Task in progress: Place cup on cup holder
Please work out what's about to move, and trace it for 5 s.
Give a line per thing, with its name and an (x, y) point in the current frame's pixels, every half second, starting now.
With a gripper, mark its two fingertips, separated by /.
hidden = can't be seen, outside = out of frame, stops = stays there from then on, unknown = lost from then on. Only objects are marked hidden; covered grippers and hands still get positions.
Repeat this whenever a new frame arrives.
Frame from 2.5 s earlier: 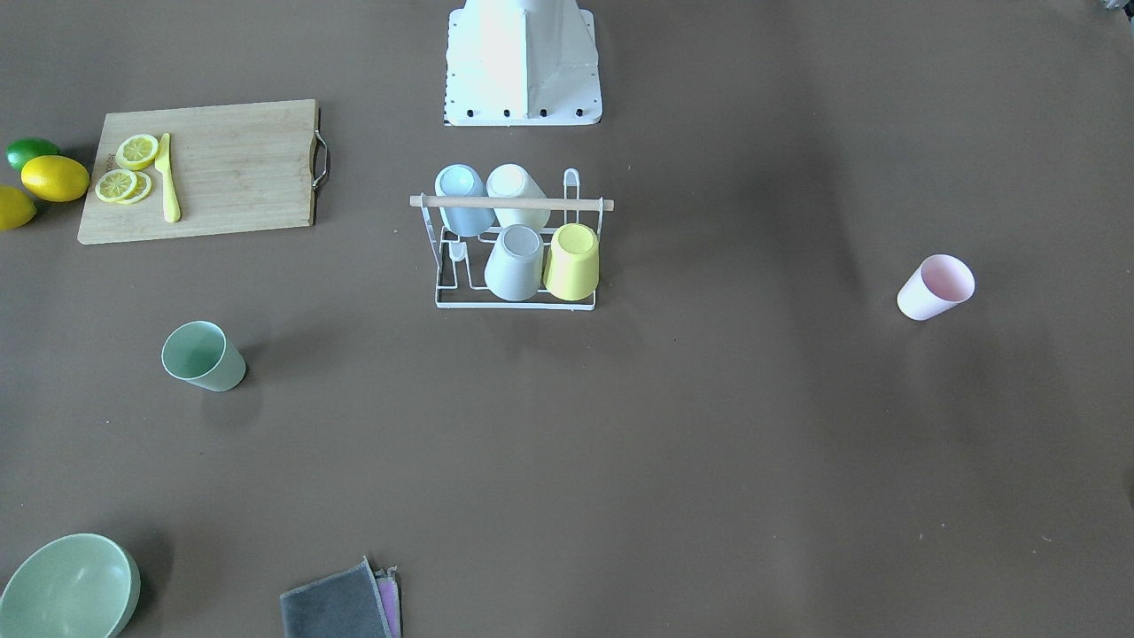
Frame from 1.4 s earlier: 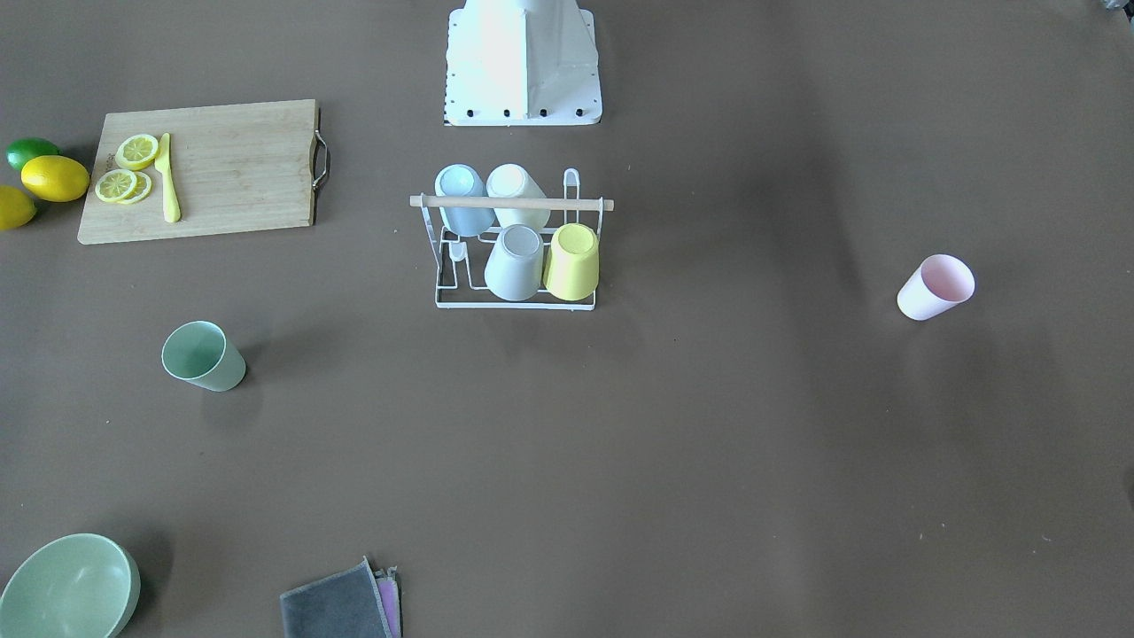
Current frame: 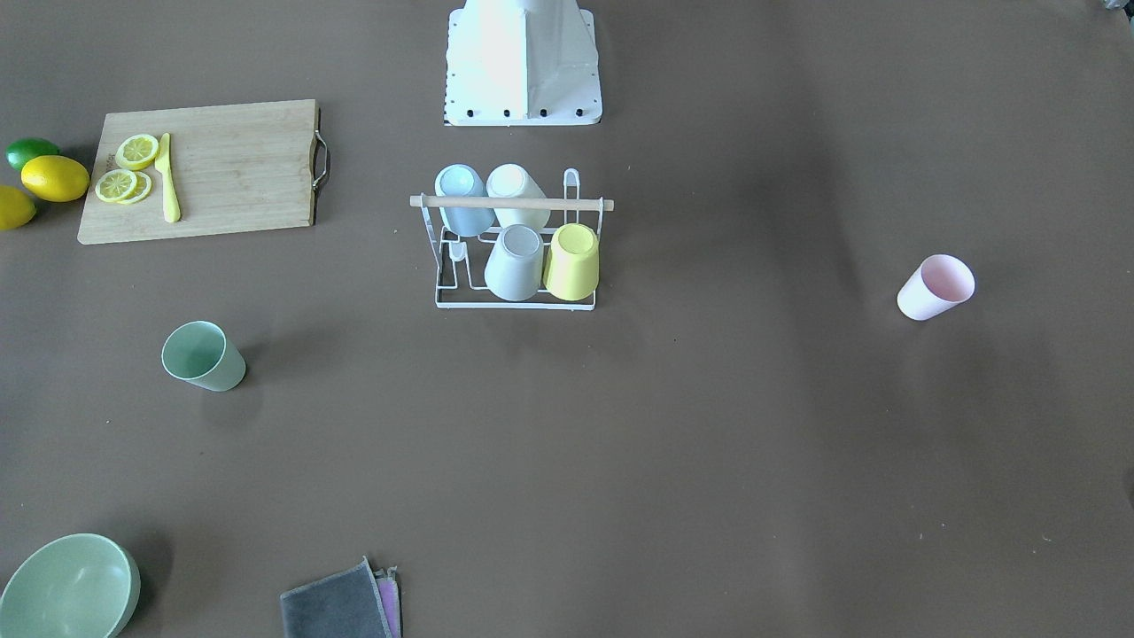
robot's left gripper: outside outside outside outside outside outside/(1081, 351) (1077, 372)/(1004, 359) (1033, 353)/(964, 341) (973, 341)/(909, 327) (963, 328)/(902, 311) (968, 326)/(907, 306)
robot's right gripper: outside outside (46, 219)/outside (118, 253)/(29, 284) (176, 293)/(90, 331) (251, 316)/(183, 361) (255, 317)/(203, 370) (252, 327)/(209, 385) (245, 339)/(208, 399) (238, 338)/(204, 398) (232, 331)/(199, 389)

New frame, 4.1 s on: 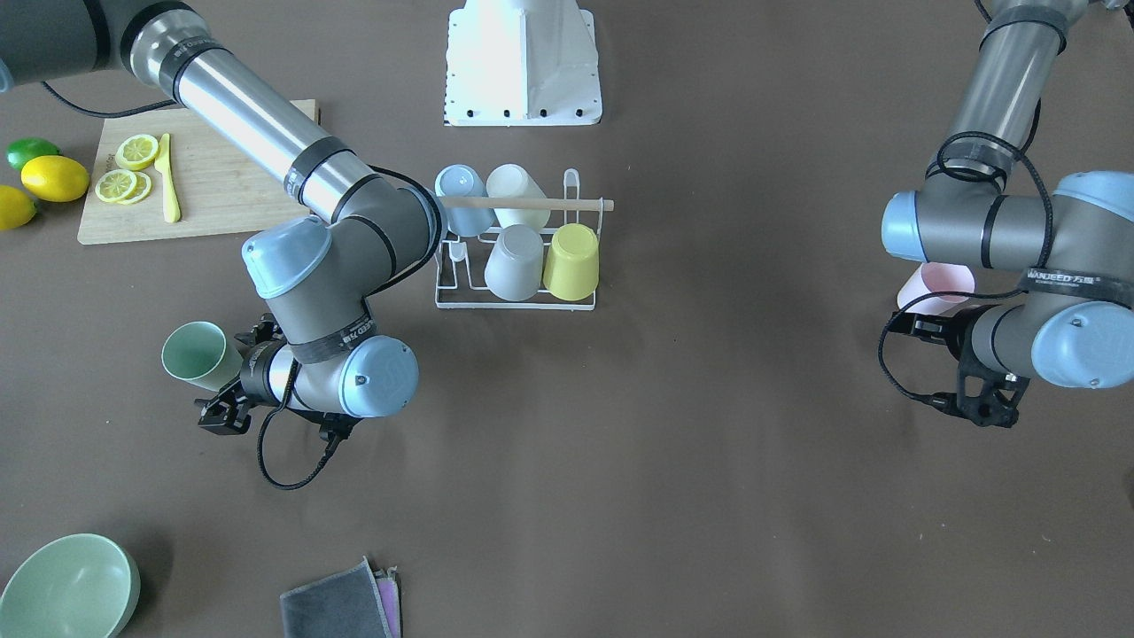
green cup: (204, 356) (202, 355) (200, 354) (198, 353) (188, 349) (180, 346) (173, 344) (165, 342) (132, 348) (97, 354) (96, 342)
robot's left gripper: (966, 338)/(903, 324) (966, 327)/(905, 309) (967, 327)/(906, 308) (957, 328)/(896, 309) (950, 317)/(890, 299) (946, 309)/(887, 291) (947, 305)/(889, 287) (948, 302)/(890, 283) (949, 299)/(891, 279) (949, 297)/(897, 277) (951, 288)/(911, 271)
robot's right gripper: (244, 339)/(208, 400) (237, 337)/(202, 397) (231, 329)/(199, 388) (224, 326)/(191, 383) (211, 321)/(179, 378) (207, 319)/(175, 376) (200, 315)/(167, 372) (192, 322)/(165, 367) (144, 330)/(118, 376) (94, 317)/(57, 364) (105, 294)/(63, 341)

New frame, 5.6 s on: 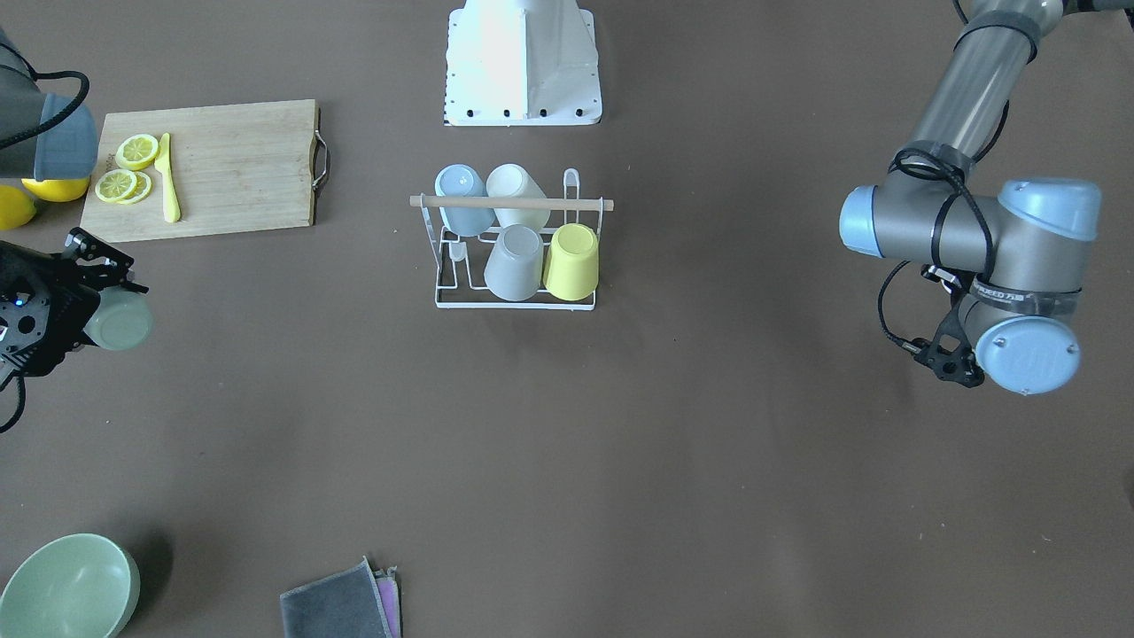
green cup: (112, 319) (143, 307) (176, 293) (223, 262) (342, 223) (451, 189) (458, 204) (465, 218) (462, 229) (457, 240) (454, 248)
pink cup: hidden hidden (996, 321) (957, 362) (867, 336) (784, 309) (769, 280) (754, 251) (703, 200) (648, 148) (602, 101)
robot's left gripper: (990, 280)/(948, 260) (1032, 296)/(983, 274) (1021, 347)/(964, 330) (974, 391)/(916, 374) (878, 386)/(825, 363) (783, 355)/(737, 322) (765, 325)/(728, 282) (740, 291)/(705, 241) (682, 251)/(648, 199) (615, 180)/(584, 127) (594, 129)/(566, 76)
robot's right gripper: (146, 289)/(112, 337) (167, 291)/(143, 344) (201, 271)/(189, 327) (244, 242)/(240, 298) (347, 220)/(333, 271) (476, 169)/(467, 216) (502, 177)/(496, 220) (486, 205)/(477, 248) (477, 221)/(468, 265) (476, 224)/(466, 268) (474, 232)/(465, 275)

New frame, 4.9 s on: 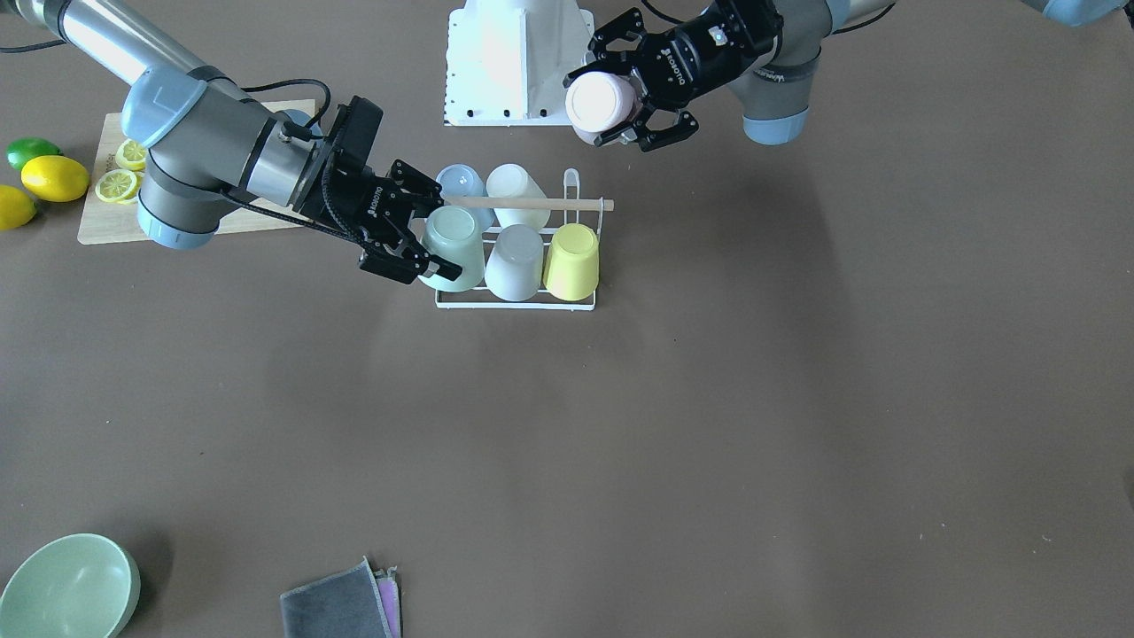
pink cup: (602, 105) (599, 87) (578, 84) (575, 97) (576, 113) (577, 129) (576, 140) (574, 152) (572, 163) (572, 174) (572, 184)
robot's left gripper: (593, 136)/(565, 83) (585, 119)/(560, 70) (567, 114)/(545, 65) (559, 138)/(536, 92) (575, 150)/(546, 110) (570, 155)/(541, 117) (562, 165)/(532, 127) (569, 184)/(538, 147) (570, 194)/(539, 158) (573, 199)/(540, 162) (584, 198)/(543, 150)
robot's right gripper: (473, 232)/(464, 275) (477, 230)/(468, 274) (476, 227)/(467, 271) (480, 220)/(470, 265) (482, 216)/(473, 262) (484, 208)/(473, 255) (481, 191)/(467, 253) (480, 191)/(466, 253) (477, 197)/(462, 260) (444, 213)/(429, 281) (358, 240)/(333, 313)

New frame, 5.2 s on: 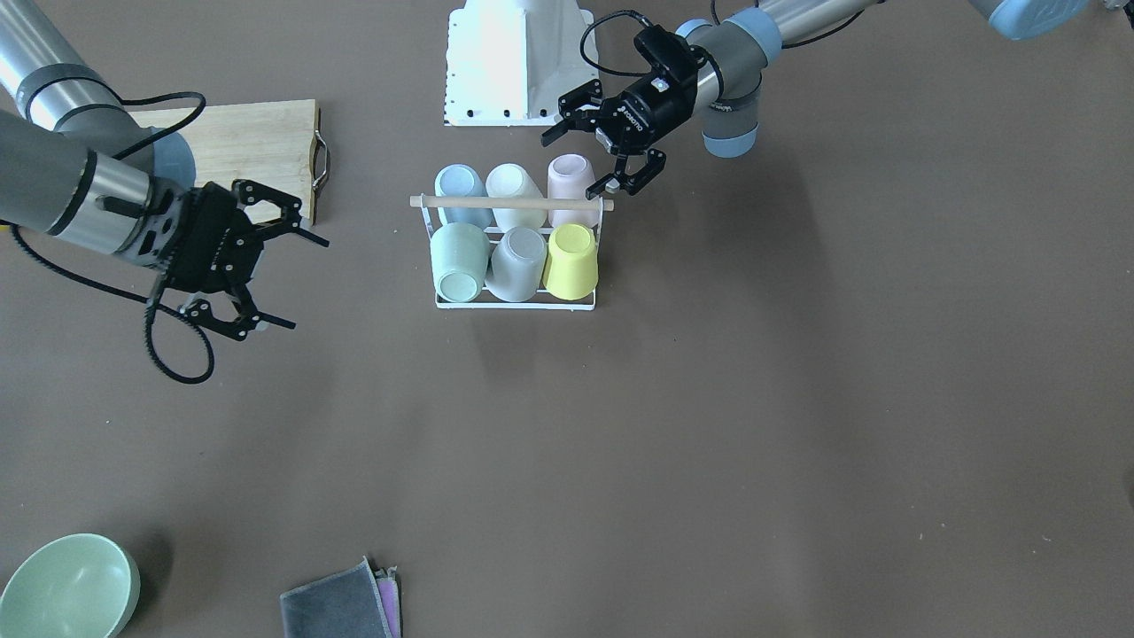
robot's left gripper: (583, 191)/(542, 141) (602, 182)/(552, 131) (703, 284)/(637, 245) (880, 392)/(795, 363) (984, 407)/(899, 389) (1064, 362)/(981, 351) outside/(1099, 300) outside outside outside outside
robot's right gripper: (313, 254)/(282, 327) (234, 288)/(187, 349) (175, 278)/(105, 319) outside outside outside outside outside outside outside outside

